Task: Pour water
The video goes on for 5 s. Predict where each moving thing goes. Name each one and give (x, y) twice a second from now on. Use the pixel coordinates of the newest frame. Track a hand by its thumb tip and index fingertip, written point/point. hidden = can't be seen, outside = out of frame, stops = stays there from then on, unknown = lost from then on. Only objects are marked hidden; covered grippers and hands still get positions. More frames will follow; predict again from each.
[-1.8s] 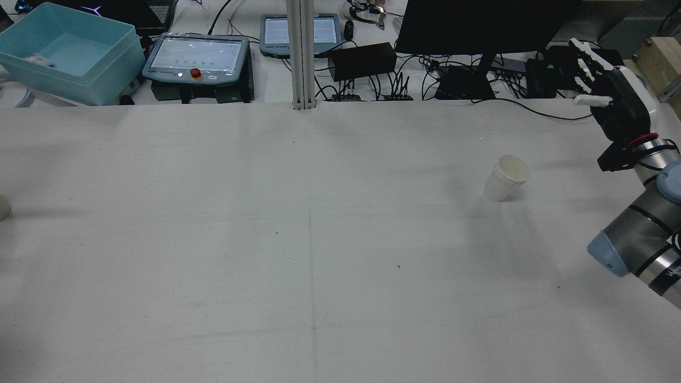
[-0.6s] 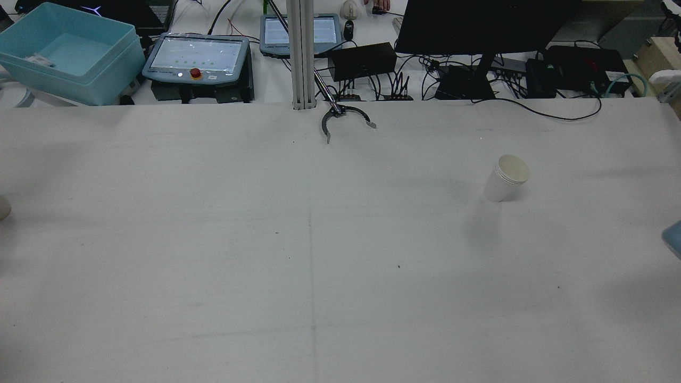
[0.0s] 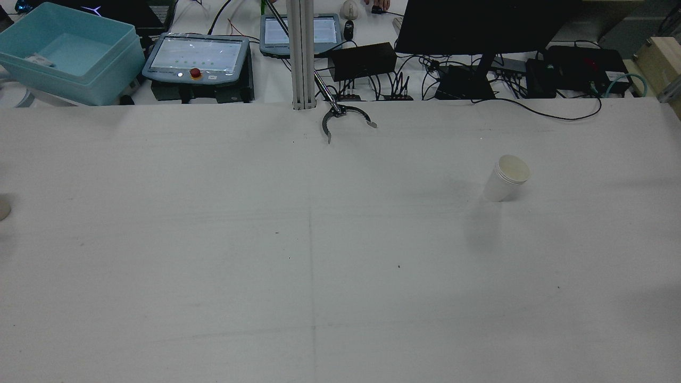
right robot hand: outside outside outside (672, 83)/(677, 5) (671, 84)/(675, 5) (666, 85)/(668, 5) (661, 86)/(659, 4) (657, 85)/(655, 3) (650, 81)/(649, 2) stops

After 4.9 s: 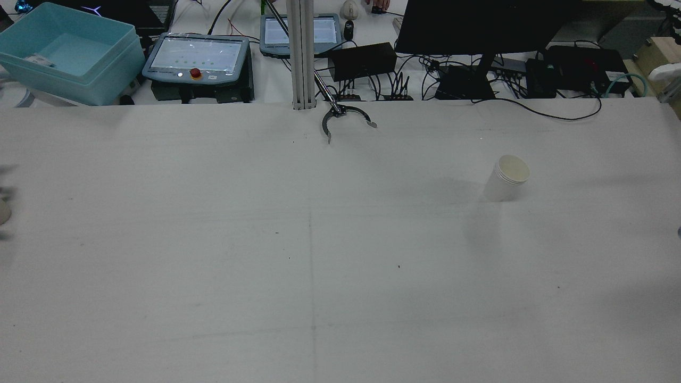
right robot hand: (649, 78)/(647, 2) (648, 79)/(646, 3) (646, 80)/(644, 3) (616, 106)/(616, 36) (575, 143)/(576, 82) (538, 170)/(542, 116) (510, 183)/(517, 132) (501, 195)/(507, 141) (496, 196)/(510, 141) (492, 198)/(512, 141) (493, 193)/(510, 147)

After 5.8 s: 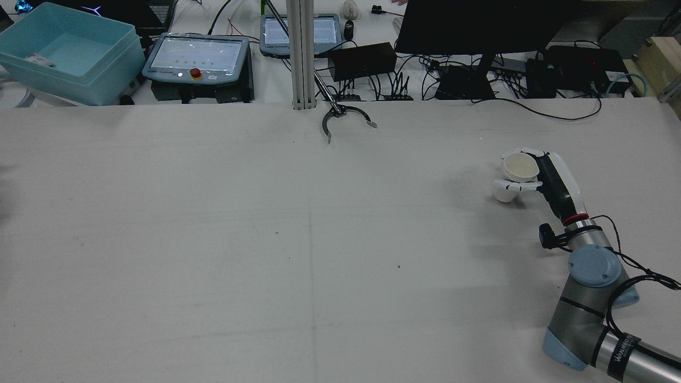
white paper cup: (515, 176) (524, 155) (534, 134) (542, 114) (523, 98) (504, 81) (460, 91) (389, 125) (346, 169) (392, 143) (464, 90)
beige cup: hidden hidden hidden (97, 106) (174, 138) (251, 170) (297, 195) (312, 212) (318, 218) (260, 185) (181, 141)
left robot hand: outside outside outside (117, 127)/(122, 94) (189, 161)/(198, 128) (261, 194)/(274, 162) (303, 220)/(320, 188) (317, 238)/(335, 207) (322, 245)/(341, 213) (267, 211)/(284, 180) (193, 166)/(207, 137)
right robot hand: (496, 184)/(504, 157) (505, 162)/(515, 135) (515, 139)/(525, 112) (524, 117)/(535, 90) (503, 106)/(512, 72) (482, 95)/(489, 55) (442, 111)/(443, 62) (382, 154)/(374, 93) (353, 199)/(329, 139) (392, 168)/(374, 114) (449, 111)/(447, 63)

